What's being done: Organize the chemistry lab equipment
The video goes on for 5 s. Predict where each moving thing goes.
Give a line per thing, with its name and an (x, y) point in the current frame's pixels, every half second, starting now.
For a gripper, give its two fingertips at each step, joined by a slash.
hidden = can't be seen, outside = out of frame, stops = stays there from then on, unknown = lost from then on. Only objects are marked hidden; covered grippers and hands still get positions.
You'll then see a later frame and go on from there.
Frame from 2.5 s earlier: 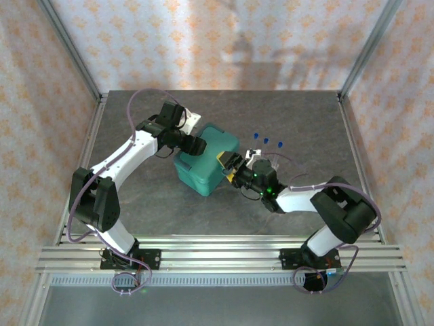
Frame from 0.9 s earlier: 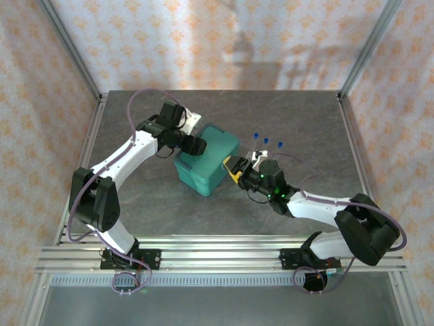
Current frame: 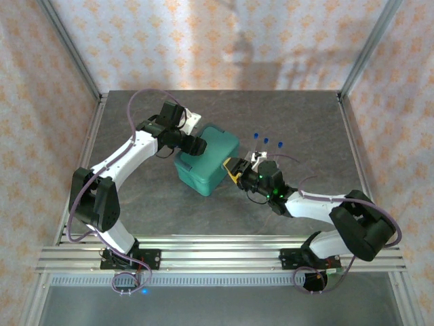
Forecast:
robot's right gripper: (225, 163)/(229, 170) (226, 164)/(230, 172) (226, 166)/(231, 174) (226, 166)/(230, 173) (233, 167)/(238, 176) (228, 160)/(232, 168) (228, 156)/(232, 165) (228, 154)/(232, 162) (226, 150)/(229, 158) (223, 150)/(227, 158) (224, 154)/(229, 162)

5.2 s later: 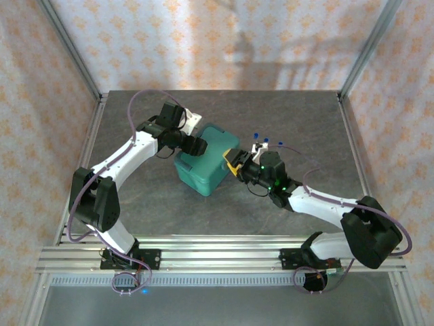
robot's left gripper: (190, 141)/(204, 148) (190, 141)/(204, 148) (190, 141)/(205, 148) (191, 142)/(205, 149) (188, 138)/(202, 145) (185, 136)/(200, 142) (184, 138)/(199, 145) (163, 136)/(179, 141) (132, 152)/(153, 150) (131, 149)/(153, 148) (138, 147)/(159, 148)
robot's right gripper: (224, 154)/(229, 162) (225, 156)/(229, 163) (225, 160)/(229, 166) (224, 160)/(228, 167) (220, 154)/(224, 161) (219, 145)/(224, 152) (219, 140)/(229, 151) (257, 144)/(277, 151) (320, 149)/(344, 166) (307, 153)/(330, 163) (295, 146)/(318, 153)

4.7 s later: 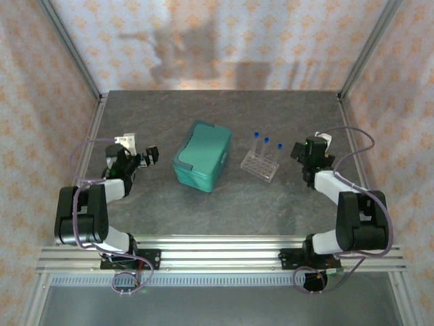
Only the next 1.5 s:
robot's left gripper: (133, 148)/(154, 147) (138, 153)/(160, 154) (134, 151)/(156, 151) (133, 151)/(156, 150)
robot's right gripper: (301, 148)/(324, 156) (293, 146)/(316, 152) (292, 152)/(314, 157) (292, 150)/(314, 155)

